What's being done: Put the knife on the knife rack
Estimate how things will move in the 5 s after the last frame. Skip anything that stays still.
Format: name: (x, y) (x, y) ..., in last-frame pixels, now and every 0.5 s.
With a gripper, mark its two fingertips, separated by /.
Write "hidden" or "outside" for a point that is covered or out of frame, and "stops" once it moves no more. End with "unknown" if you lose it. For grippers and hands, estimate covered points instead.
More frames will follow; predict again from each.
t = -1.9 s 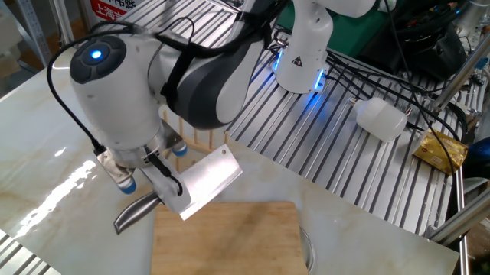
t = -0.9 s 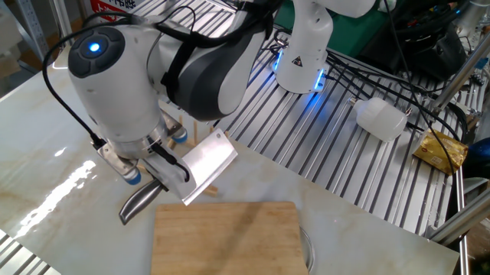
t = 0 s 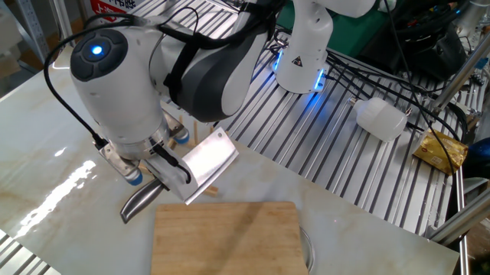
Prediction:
steel cleaver knife: (185, 173) (184, 175) (183, 173) (184, 163) (185, 153) (184, 147) (182, 143) (180, 139) stops
gripper: (162, 180)/(168, 185) (161, 180)/(167, 186) (159, 179)/(165, 185) (161, 173)/(168, 179) (164, 161)/(171, 167) (160, 152)/(168, 157) (160, 148)/(167, 153) (159, 145)/(166, 150) (158, 143)/(166, 148) (158, 142)/(165, 147) (162, 143)/(169, 148)

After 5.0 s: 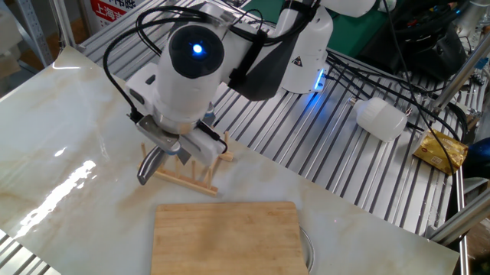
steel cleaver knife: (182, 138) (184, 141) (186, 145) (187, 147) (186, 151) (186, 153) stops
gripper: (163, 143)/(170, 148) (164, 144)/(171, 149) (168, 149)/(174, 154) (169, 151)/(175, 156) (170, 155)/(176, 161) stops

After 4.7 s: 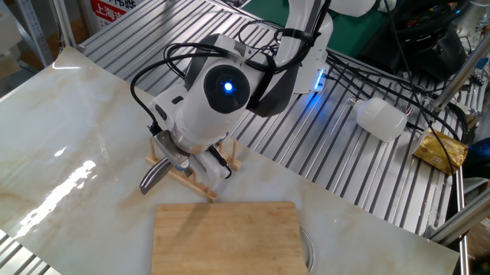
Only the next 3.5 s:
steel cleaver knife: (186, 154) (184, 158) (183, 162) stops
gripper: (171, 156)/(176, 162) (171, 156)/(176, 162) (171, 156)/(176, 162) (161, 145)/(185, 173) (164, 142)/(189, 168) (167, 139)/(192, 165) (175, 135)/(202, 160) (178, 136)/(206, 159)

